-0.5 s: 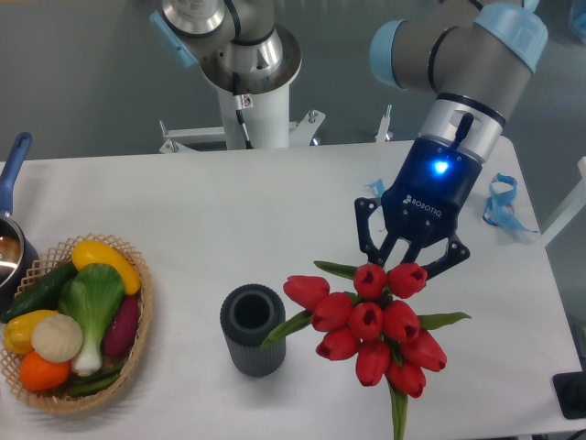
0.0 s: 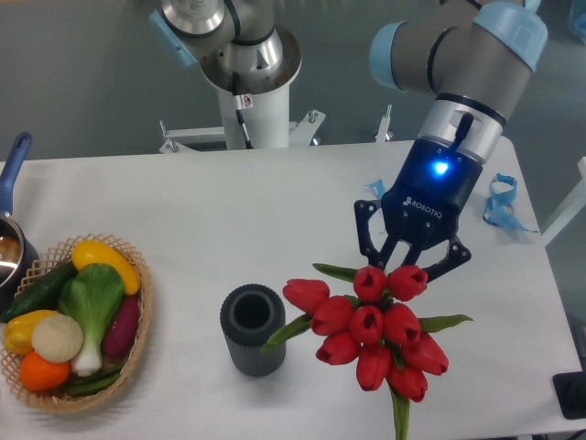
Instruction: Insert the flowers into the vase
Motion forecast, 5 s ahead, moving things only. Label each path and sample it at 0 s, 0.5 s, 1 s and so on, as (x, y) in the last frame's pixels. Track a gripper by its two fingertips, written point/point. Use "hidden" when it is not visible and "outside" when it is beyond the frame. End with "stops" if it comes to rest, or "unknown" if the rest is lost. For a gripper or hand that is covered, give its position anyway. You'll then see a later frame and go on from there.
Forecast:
red tulip bouquet: (373, 330) (334, 321) (295, 311) (261, 289) (235, 264) (218, 254) (222, 273) (225, 290) (224, 302) (222, 308) (228, 310)
gripper: (377, 308)/(365, 302) (375, 312)/(363, 305) (333, 330)/(322, 323) (258, 282)/(249, 272) (236, 265)/(229, 255) (229, 276)/(222, 267) (231, 289)/(224, 280) (234, 306)/(228, 298) (235, 313)/(229, 304) (235, 319)/(226, 306) (260, 330)/(225, 282)

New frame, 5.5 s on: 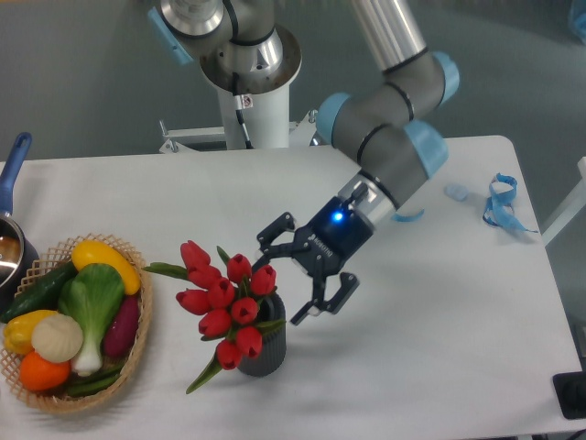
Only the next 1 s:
gripper: (287, 323)/(247, 278) (413, 269)/(359, 245) (512, 203)/(448, 188)

